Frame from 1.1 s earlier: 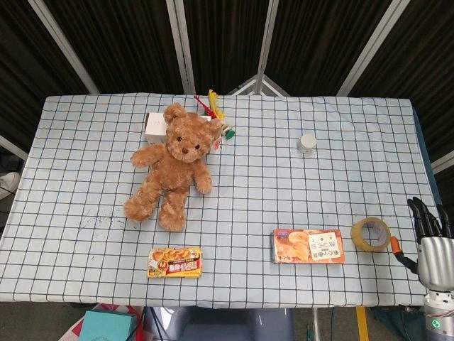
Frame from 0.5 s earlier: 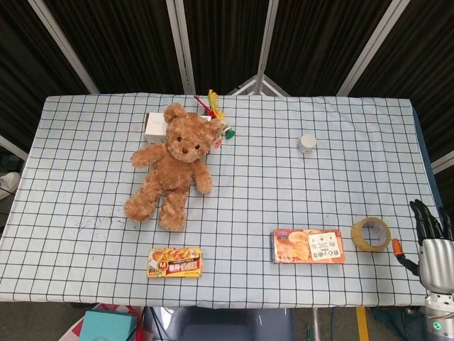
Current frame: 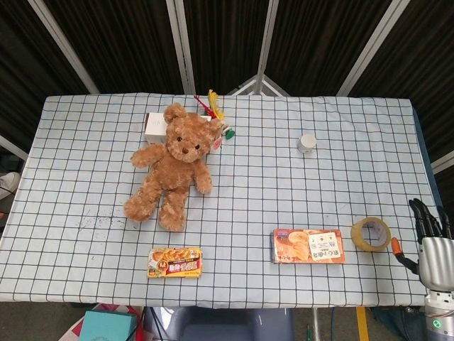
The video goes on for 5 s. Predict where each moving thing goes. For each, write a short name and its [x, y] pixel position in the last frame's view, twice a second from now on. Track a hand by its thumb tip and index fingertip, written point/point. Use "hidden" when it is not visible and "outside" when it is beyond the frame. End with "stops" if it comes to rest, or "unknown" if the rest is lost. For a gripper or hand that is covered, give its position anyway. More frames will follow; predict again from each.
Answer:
brown teddy bear: [175, 166] [175, 166] [175, 166] [175, 166] [174, 166] [170, 166] [163, 165] [165, 165] [164, 165] [163, 166] [166, 165]
left robot hand: outside [60, 185]/[52, 154] [113, 168]/[107, 145] [143, 168]/[138, 148] [147, 163]/[143, 147] [140, 160]/[139, 150] [133, 162]/[131, 155] [134, 159]/[132, 152] [134, 161]/[131, 154] [134, 164]/[131, 157] [137, 162]/[134, 155]

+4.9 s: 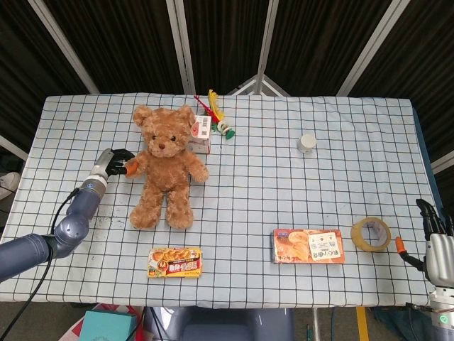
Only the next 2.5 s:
left robot hand: [137, 163]/[134, 156] [137, 158]/[135, 151] [138, 172]/[132, 153] [130, 178]/[114, 148] [43, 198]/[21, 150] outside
right robot hand: [398, 238]/[416, 200] [397, 238]/[416, 200] [397, 238]/[416, 200] [396, 238]/[414, 200] [393, 237]/[411, 199] [391, 236]/[407, 198]

